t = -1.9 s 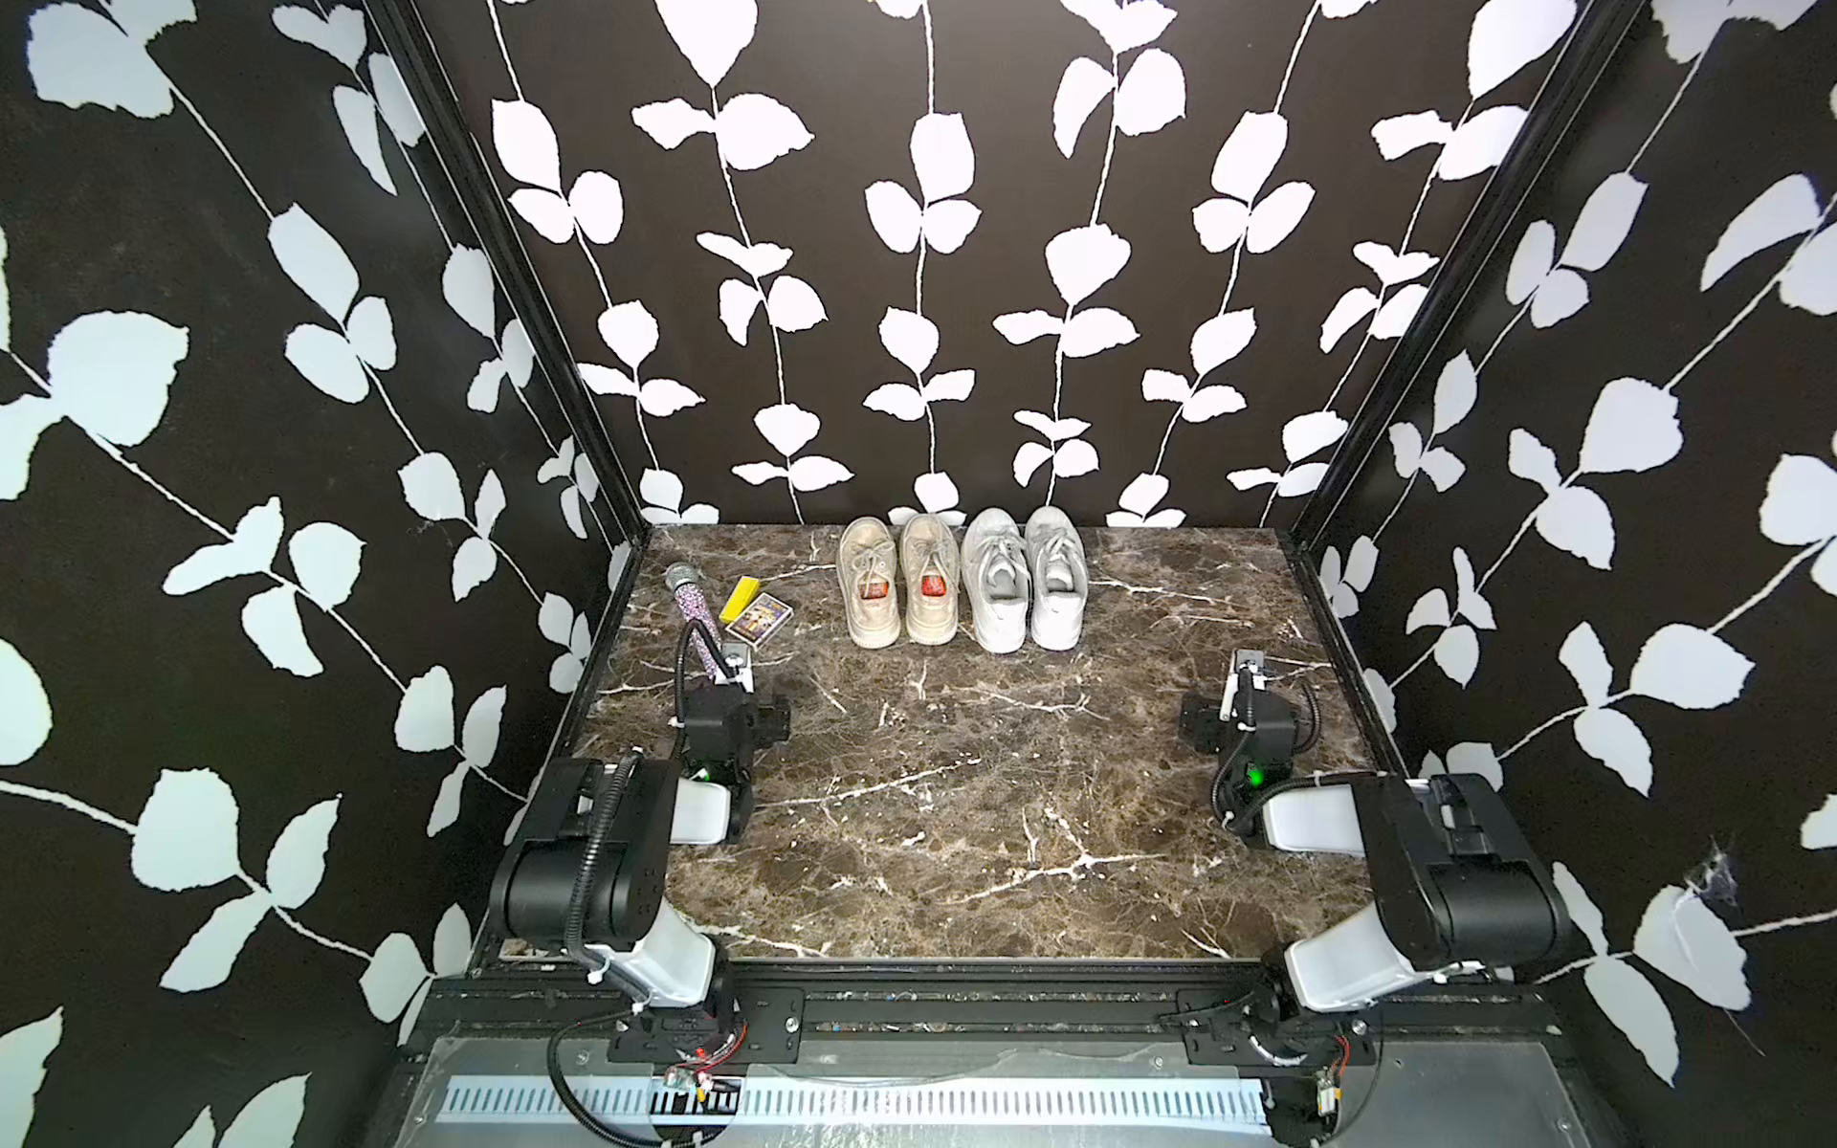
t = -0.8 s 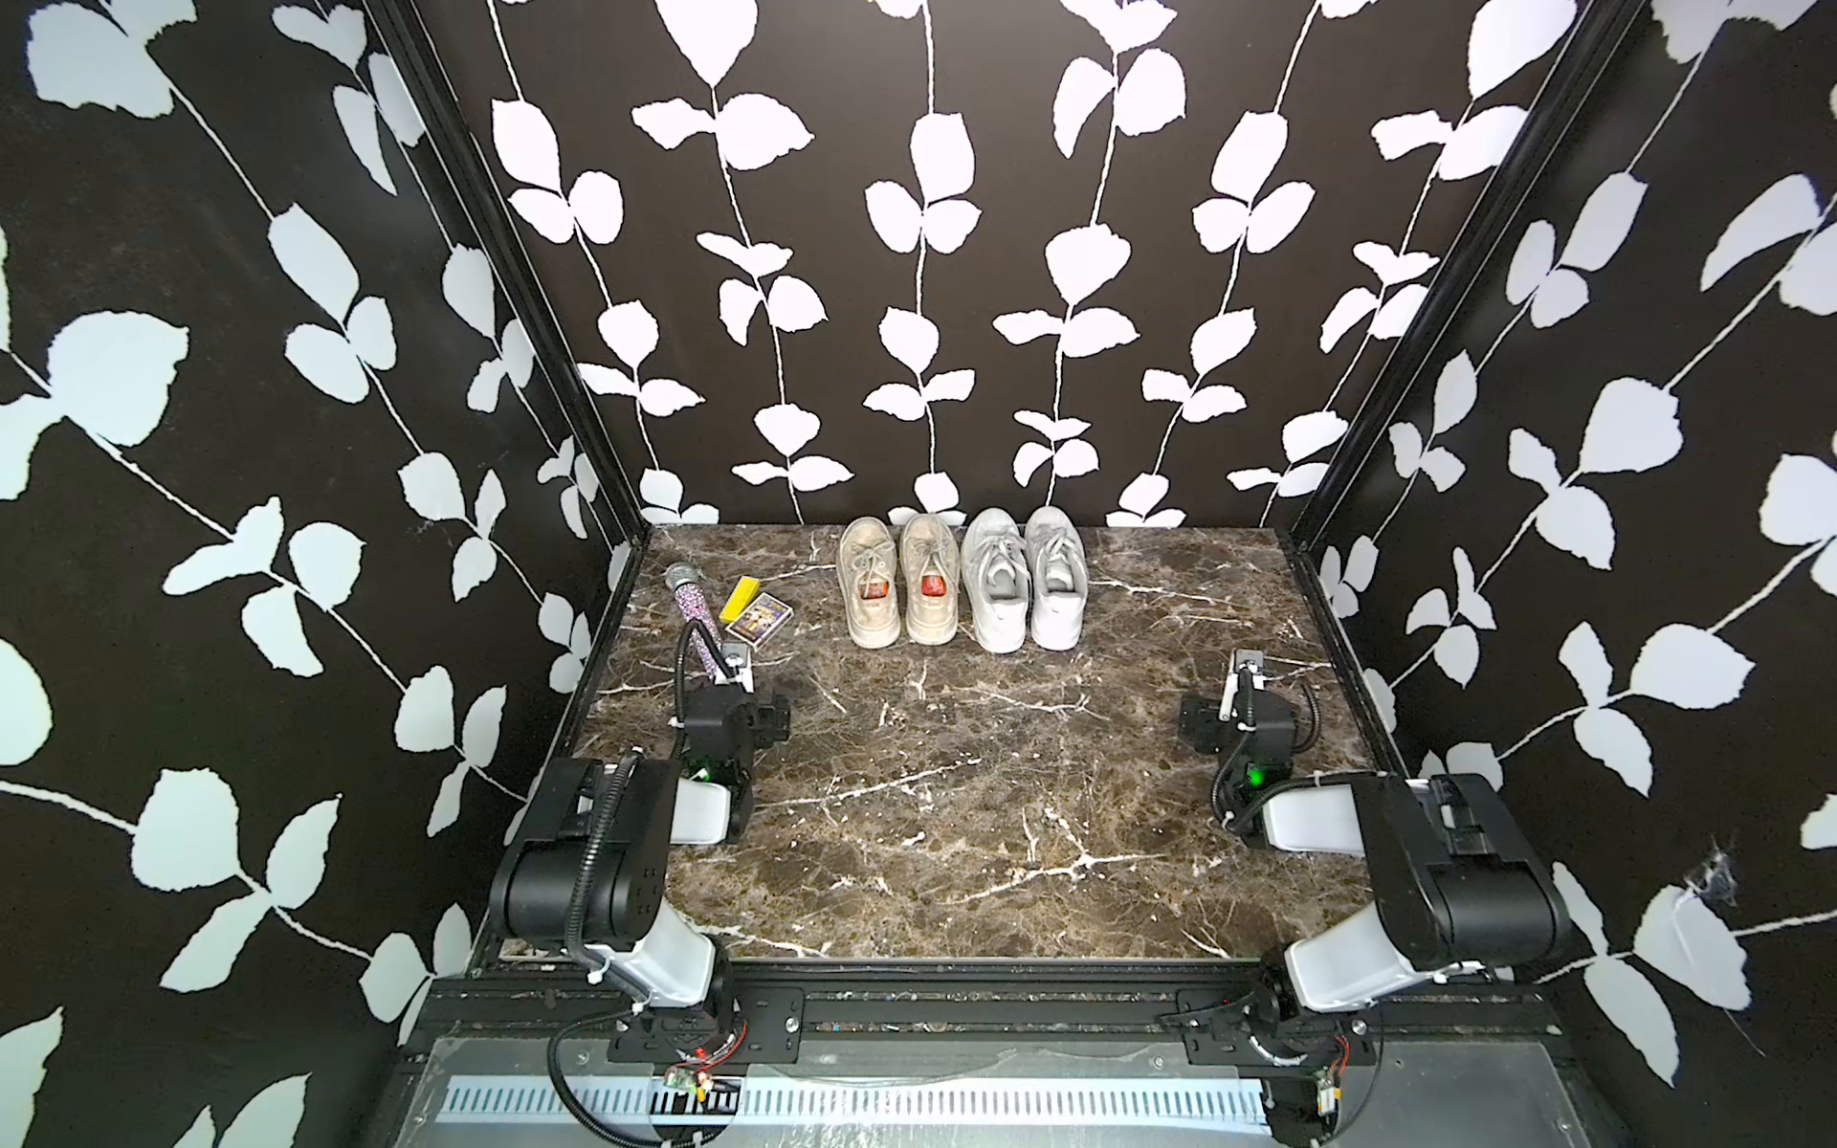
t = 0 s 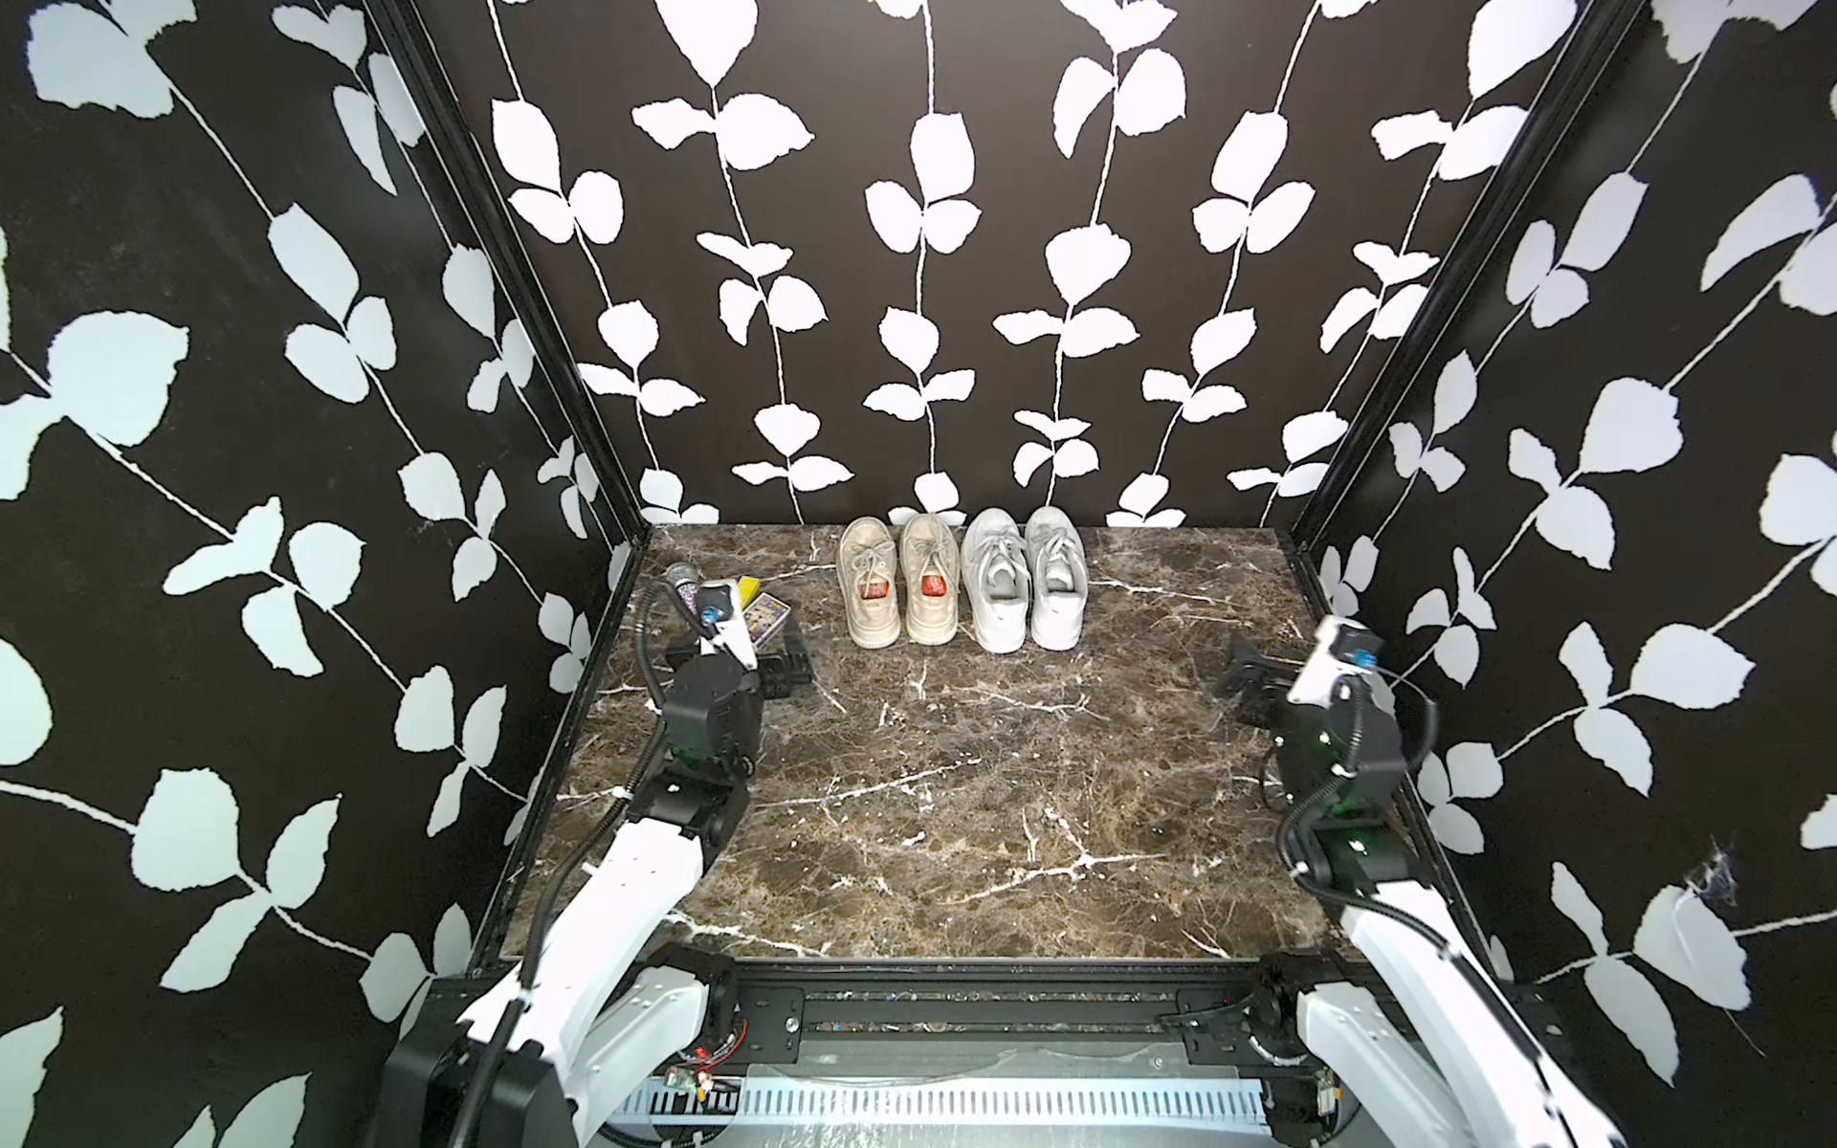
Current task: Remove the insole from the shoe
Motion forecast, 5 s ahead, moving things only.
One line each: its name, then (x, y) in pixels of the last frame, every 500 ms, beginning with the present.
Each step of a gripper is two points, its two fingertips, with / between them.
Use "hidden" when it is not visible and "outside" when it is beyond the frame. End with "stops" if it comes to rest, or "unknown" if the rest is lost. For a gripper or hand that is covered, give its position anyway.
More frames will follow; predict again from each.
beige sneaker: (870, 583) (870, 583) (870, 583) (870, 583) (870, 583) (856, 627) (883, 701) (953, 762) (976, 769) stops
red-orange insole: (873, 588) (873, 588) hidden hidden hidden hidden (886, 707) (956, 769) (979, 781) stops
left gripper: (809, 683)/(795, 637) (814, 688)/(797, 642) (870, 627)/(855, 585) (886, 602)/(877, 567) (880, 598)/(876, 581) (863, 637)/(860, 626) (888, 712)/(886, 700) (954, 783)/(954, 771) (971, 796)/(971, 784) stops
right gripper: (1217, 692)/(1234, 646) (1222, 704)/(1244, 660) (1147, 690)/(1165, 649) (1114, 702)/(1127, 660) (1106, 708)/(1115, 665) (1086, 724)/(1093, 679) (1062, 743)/(1065, 694) (1034, 767)/(1037, 718) (1009, 782)/(1012, 733) (991, 786)/(994, 738) (983, 781)/(986, 738)

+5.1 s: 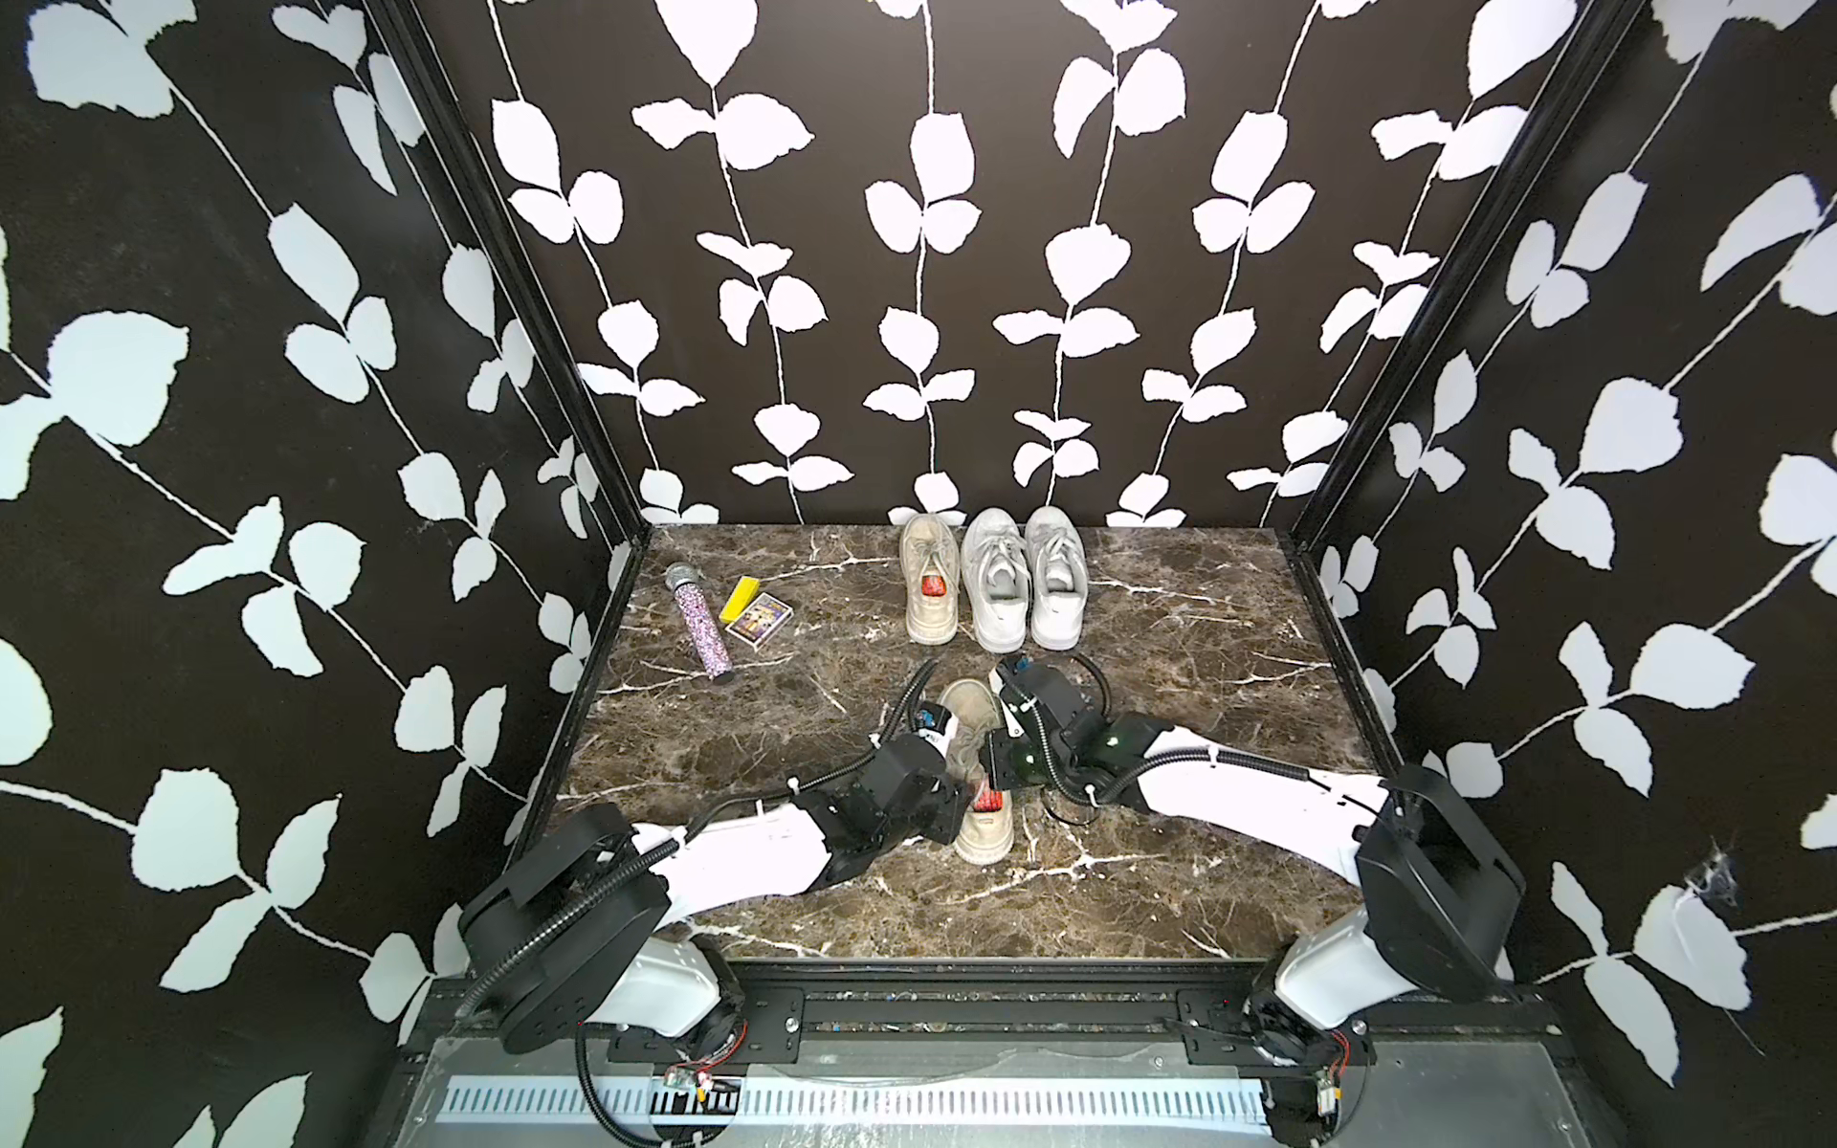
right gripper: (982, 781)/(984, 738) (979, 773)/(980, 747) (976, 766)/(976, 755) (976, 764)/(976, 753) (986, 763)/(986, 752) (1010, 760)/(1010, 749) (1043, 752)/(1043, 741) (1093, 739)/(1093, 728) (1112, 744)/(1113, 721) (1077, 759)/(1078, 715) (1017, 765)/(1013, 724)

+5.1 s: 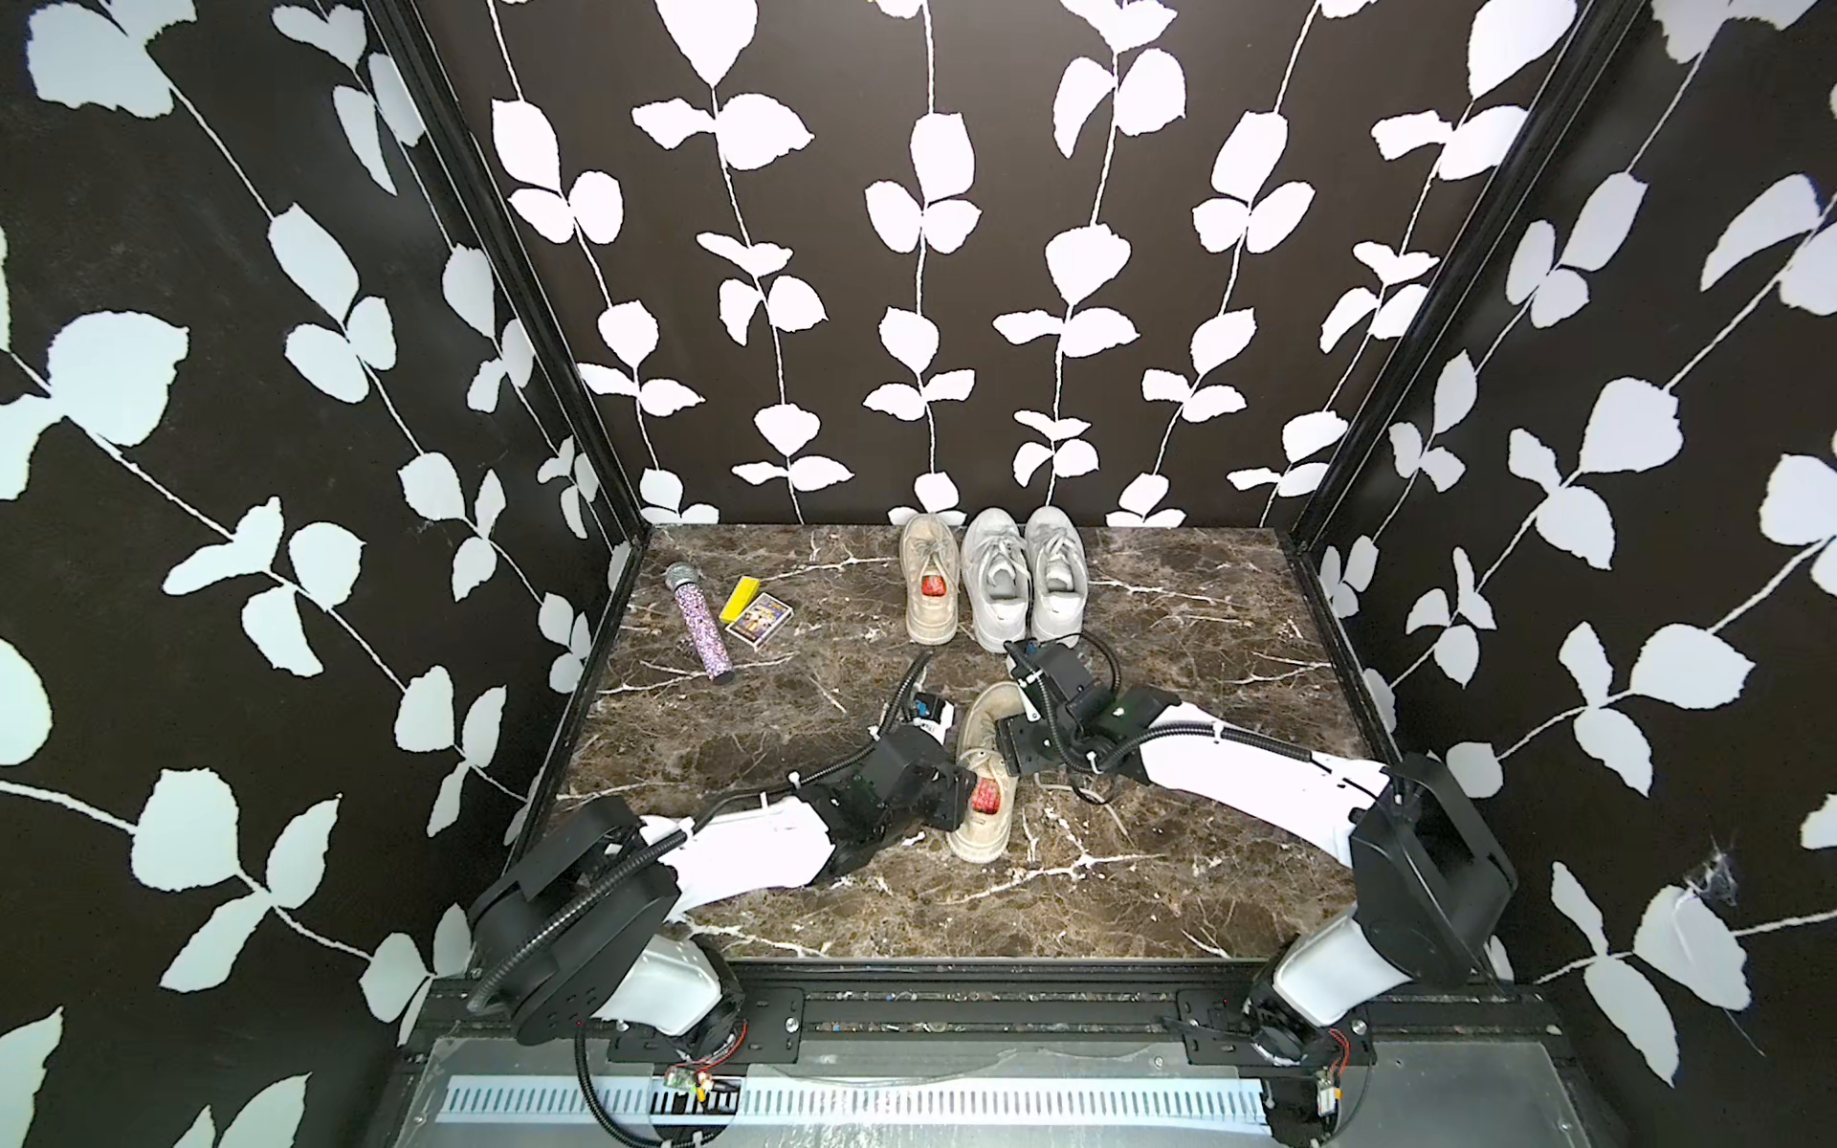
right gripper: (1002, 766)/(996, 726) (995, 759)/(991, 740) (991, 742)/(988, 730) (993, 706)/(990, 695) (993, 649)/(990, 637) (1010, 680)/(1007, 637) (1006, 734)/(1003, 693) (1003, 787)/(1000, 749) (1013, 790)/(1011, 762) (1028, 781)/(1027, 763) (1035, 777)/(1035, 765)

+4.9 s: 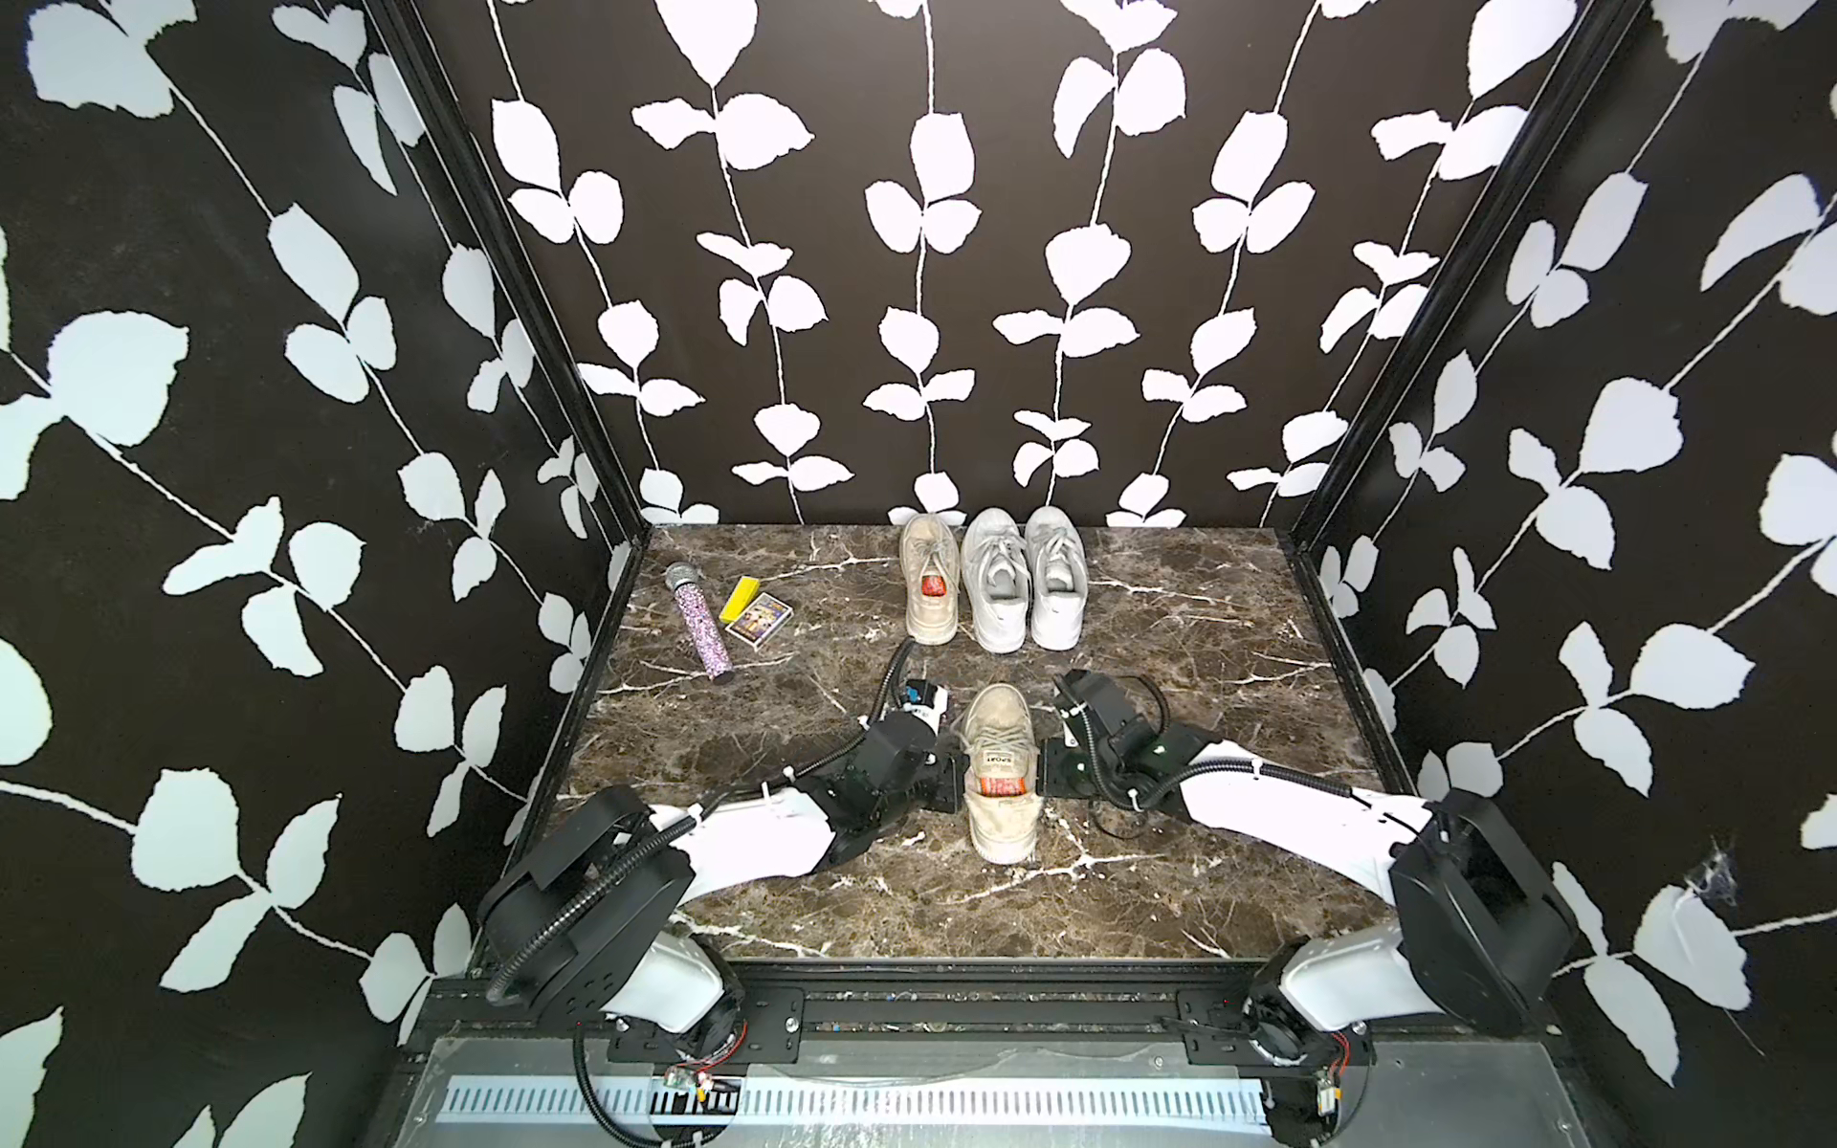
right gripper: (1036, 775)/(1036, 763) (1030, 784)/(1030, 769) (1016, 801)/(1007, 781) (993, 804)/(984, 784) (990, 794)/(981, 776) (988, 787)/(980, 769) (994, 788)/(987, 771) (999, 789)/(993, 772) (994, 794)/(988, 776) stops

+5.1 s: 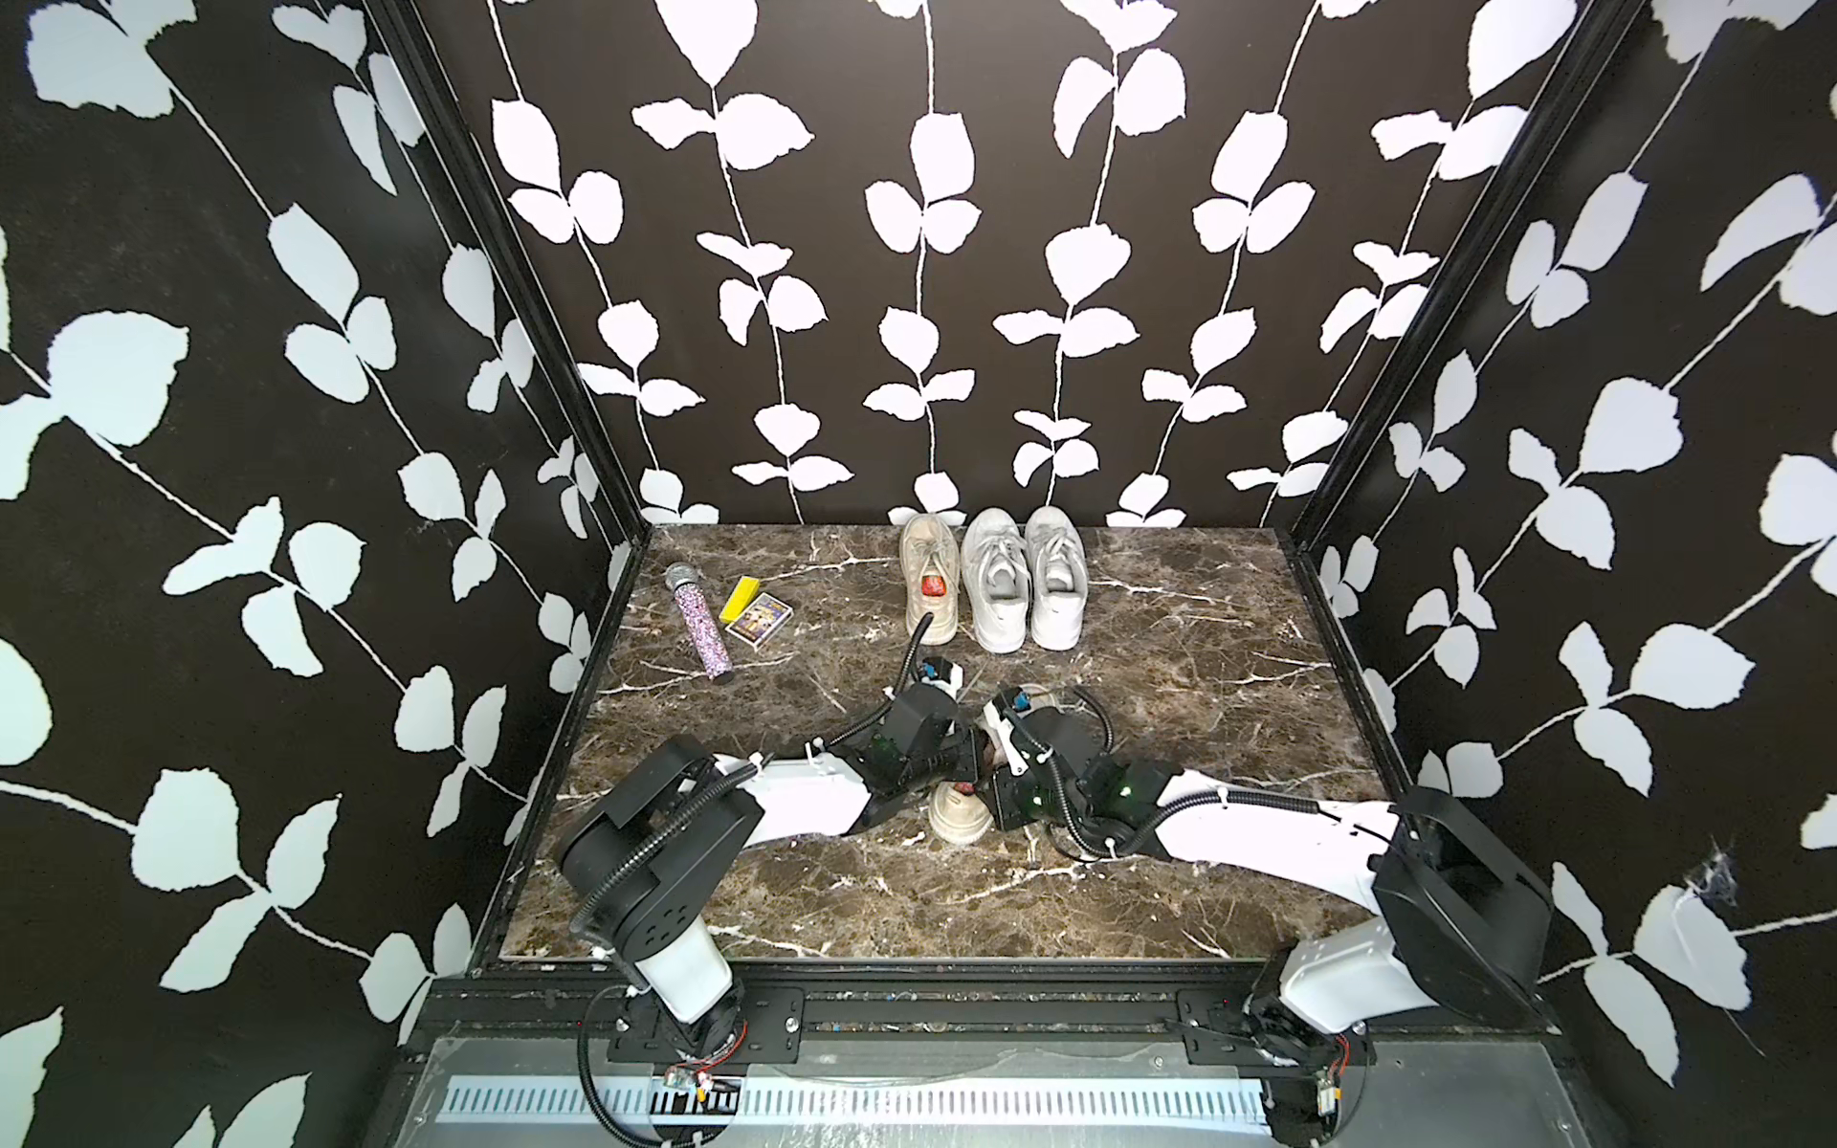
beige sneaker: (967, 761) (1006, 763) stops
red-orange insole: (970, 769) (1006, 766) (1010, 766) (1016, 763) (1016, 763) (1016, 763) (1014, 763) (1015, 763) (1018, 761) (1021, 756) (1040, 725)
right gripper: (987, 801)/(982, 781) (1000, 799)/(995, 777) (1002, 786)/(999, 766) (1009, 781)/(1006, 761) (1002, 780)/(999, 760) (1003, 778)/(1000, 758) (1009, 778)/(1009, 760) (1013, 775)/(1013, 761) (1013, 773)/(1013, 761) (1015, 770)/(1015, 758) (1038, 751)/(1038, 740)

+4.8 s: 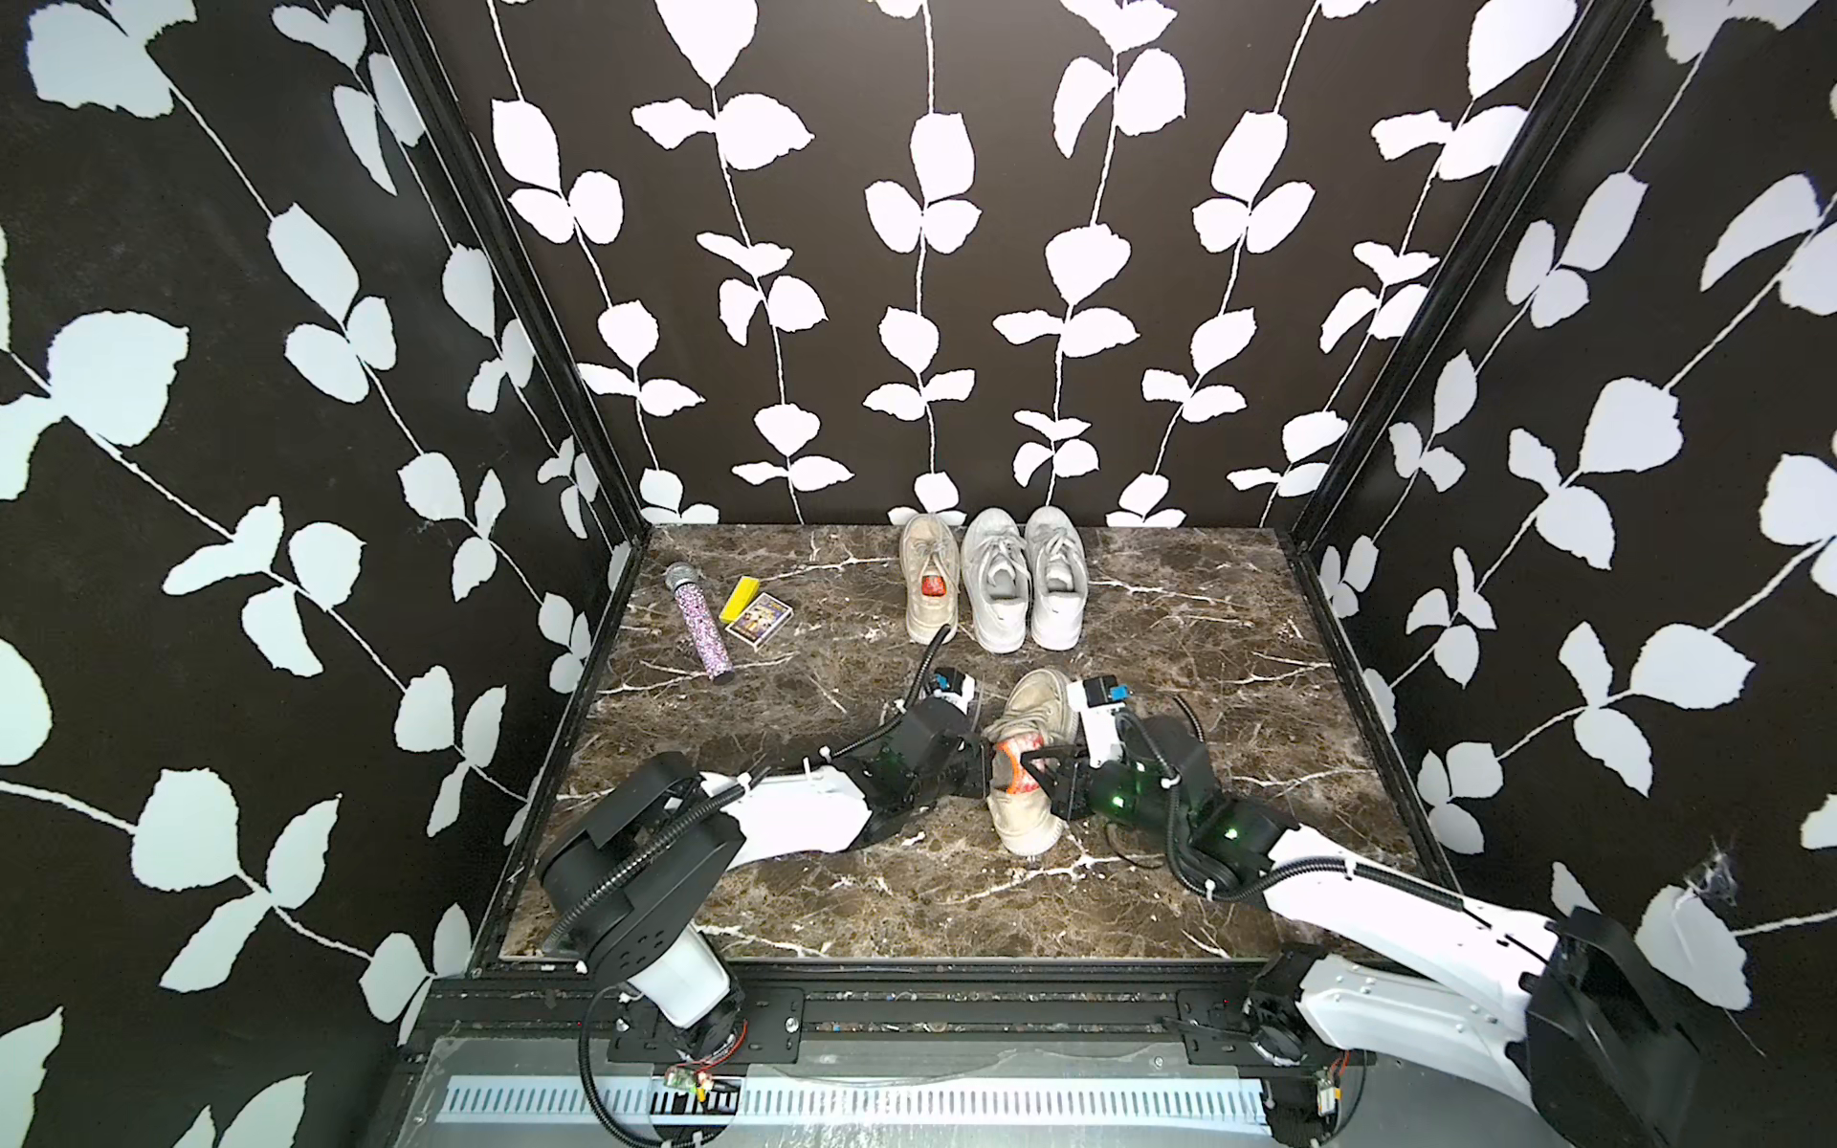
beige sneaker: (1028, 761) (990, 758) (944, 763) (818, 789) (755, 792) (741, 794) stops
red-orange insole: (1025, 749) (1062, 689) (1076, 706) (1071, 717) (1062, 726) (1064, 767) (1068, 786) stops
left gripper: (993, 778)/(996, 766) (976, 778)/(979, 766) (933, 778)/(933, 766) (824, 801)/(827, 789) (755, 795)/(755, 784) (741, 797)/(741, 779) (738, 804)/(735, 763) (798, 784)/(795, 738) (941, 672)/(939, 620) (944, 594)/(938, 556) (939, 591)/(936, 574)
right gripper: (1022, 766)/(1022, 755) (1062, 729)/(1062, 717) (1074, 738)/(1074, 726) (1065, 740)/(1065, 729) (1056, 749)/(1056, 738) (1054, 782)/(1054, 768) (1053, 812)/(1053, 778) (1065, 789)/(1068, 735) (1094, 798)/(1099, 743) (1081, 807)/(1084, 753) (1076, 809)/(1079, 758)

